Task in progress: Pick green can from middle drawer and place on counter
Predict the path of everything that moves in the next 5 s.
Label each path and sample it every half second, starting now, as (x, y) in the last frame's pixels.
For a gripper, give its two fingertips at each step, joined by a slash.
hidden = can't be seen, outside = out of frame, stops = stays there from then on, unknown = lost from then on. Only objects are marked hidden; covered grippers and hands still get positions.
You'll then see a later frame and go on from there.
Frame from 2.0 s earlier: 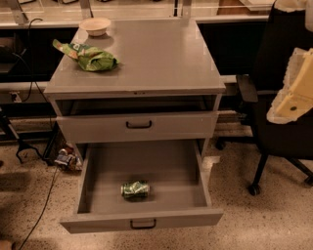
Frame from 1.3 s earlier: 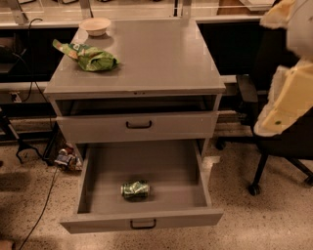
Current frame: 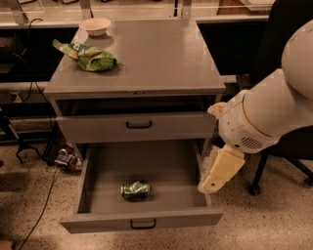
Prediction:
robot gripper: (202, 190)/(210, 110) (195, 193)/(203, 119) (181, 198)/(190, 137) (165, 201)/(176, 150) (158, 202)/(169, 153) (155, 203)/(163, 156) (150, 204)/(153, 160) (142, 203)/(144, 161) (136, 204)/(138, 165) (132, 206)/(133, 170) (129, 208)/(128, 175)

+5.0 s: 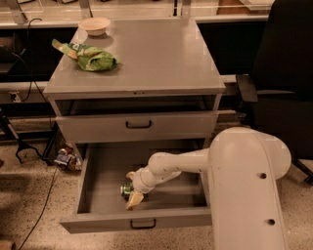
green can: (135, 189) (136, 195) (139, 194) (156, 180) (173, 166) (180, 159) (194, 140) (210, 105) (215, 93) (217, 82) (213, 65)
robot gripper: (129, 208)/(128, 175) (129, 204)/(127, 185) (131, 204)/(130, 184) (148, 191)/(146, 170) (164, 178)/(163, 156) (170, 171)/(169, 149) (184, 151)/(183, 128) (198, 118)/(197, 94) (202, 106)/(201, 81) (203, 94)/(203, 69) (198, 77)/(200, 53)

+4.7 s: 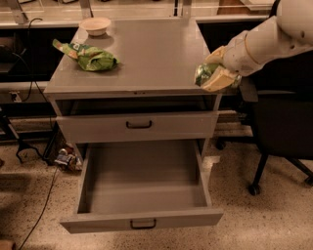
green can: (218, 76) (210, 60) (204, 55) (199, 55) (192, 54) (186, 56) (183, 58) stops
robot gripper: (203, 88)/(204, 62) (196, 71)/(198, 48) (190, 64)/(193, 43) (185, 61)/(190, 42) (178, 60)/(183, 41) (173, 61)/(178, 44) (170, 62)/(175, 46) (167, 65)/(177, 45) (169, 66)/(185, 36) (180, 61)/(201, 23) (204, 51)/(236, 13)

